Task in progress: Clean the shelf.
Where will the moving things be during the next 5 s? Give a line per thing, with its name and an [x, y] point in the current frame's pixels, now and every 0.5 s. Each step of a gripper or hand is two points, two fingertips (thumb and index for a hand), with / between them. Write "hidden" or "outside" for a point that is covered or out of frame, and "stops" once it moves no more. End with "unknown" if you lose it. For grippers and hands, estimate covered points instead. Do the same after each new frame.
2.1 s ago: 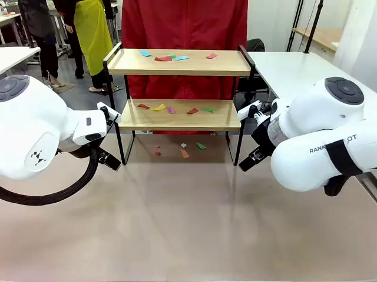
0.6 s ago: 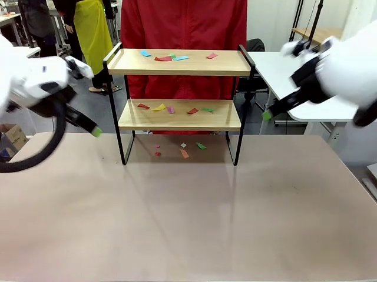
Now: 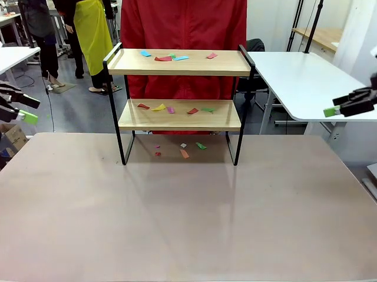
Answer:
human hand on the left: outside outside outside outside outside outside outside outside [88, 65]/[90, 79] [88, 70]/[90, 83] [88, 74]/[90, 86]
robot's left gripper: [38, 121]/[40, 106] [41, 127]/[42, 112] [34, 129]/[40, 115] [27, 128]/[37, 114] [31, 124]/[42, 110] stops
robot's right gripper: [334, 103]/[325, 112] [334, 109]/[326, 117] [335, 107]/[328, 115] [331, 109]/[329, 118] [338, 106]/[336, 115] stops

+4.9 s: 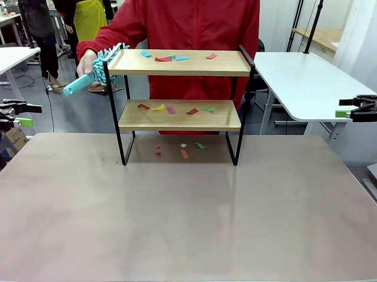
turquoise microfiber duster: [99, 69] [97, 70] [95, 68] [93, 69] [93, 69] [92, 69] [92, 69] [91, 70] [90, 70] stops
human hand on the left: [88, 73]/[90, 86] [85, 76]/[89, 88] [83, 73]/[88, 86] [81, 75]/[87, 87] [82, 76]/[88, 88] [81, 77]/[87, 88] [80, 77]/[87, 89] [79, 77]/[86, 89] [78, 77]/[85, 89] [77, 77]/[84, 89] outside
robot's left gripper: [33, 123]/[41, 109] [28, 110]/[36, 99] [7, 61]/[9, 59] [29, 50]/[10, 49] [75, 61]/[51, 58] [80, 84]/[55, 77] [85, 97]/[60, 91] [81, 98]/[72, 96] [72, 99]/[72, 99] [68, 95]/[65, 94] [69, 97]/[66, 96]

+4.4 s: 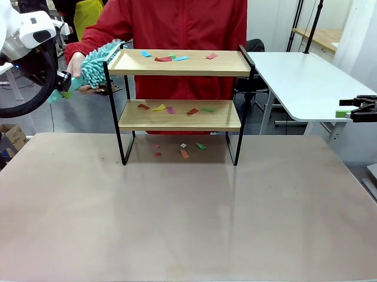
turquoise microfiber duster: [90, 71] [90, 73] [90, 75] [76, 80] [55, 96] [35, 114] [23, 135] [15, 153] stops
robot's left gripper: [69, 95]/[65, 95] [69, 97]/[65, 96] [70, 97]/[66, 96] [49, 98]/[45, 97] outside outside outside stops

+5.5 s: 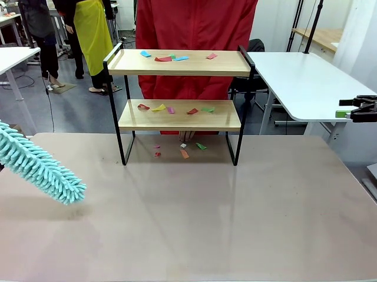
turquoise microfiber duster: [15, 153] [41, 154] [94, 151] [150, 147] [165, 148] [172, 161] [177, 168] [197, 166] [205, 166] [200, 163] [194, 159]
human hand on the right: [180, 129]/[180, 140] [179, 129]/[180, 140] [203, 112]/[207, 119] outside outside outside outside outside outside outside outside
robot's left gripper: outside outside [25, 139]/[28, 135] [85, 157]/[85, 153] [104, 161]/[104, 158] [110, 169]/[109, 165] [127, 182]/[125, 179] [161, 183]/[158, 180] [174, 185]/[170, 183] [164, 180]/[160, 178] [163, 173]/[159, 171]

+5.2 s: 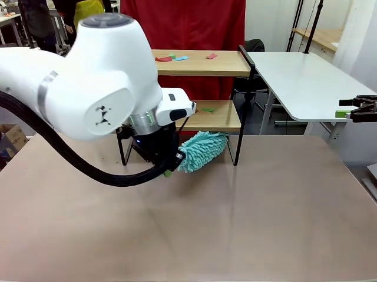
turquoise microfiber duster: [192, 158] [204, 154] [213, 150] [213, 154] [213, 157] [212, 157] [206, 158] [191, 158] [173, 159] [151, 160] [132, 160]
robot's left gripper: [170, 174]/[166, 172] [188, 177]/[184, 176] [202, 176]/[198, 175] [208, 181]/[204, 180] [208, 188]/[204, 188] [208, 186]/[204, 186] [202, 188]/[198, 188] [186, 188]/[182, 188] [169, 189]/[165, 189] [145, 191]/[141, 191] [123, 191]/[119, 191]

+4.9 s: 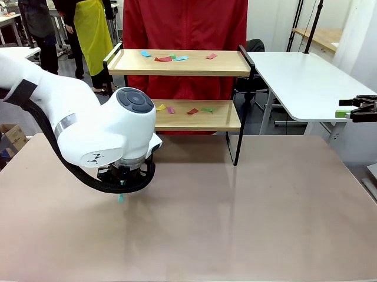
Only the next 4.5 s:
turquoise microfiber duster: [133, 160] [132, 160] [142, 159] [153, 157] [163, 156] [166, 156] [157, 168] [119, 175] [77, 163] [48, 147]
robot's left gripper: [125, 192]/[121, 191] [127, 190]/[123, 189] [135, 188]/[130, 188] [139, 188]/[135, 187] [140, 179]/[137, 177] [125, 174]/[123, 172] [108, 187]/[108, 185] [59, 189]/[59, 187] outside outside

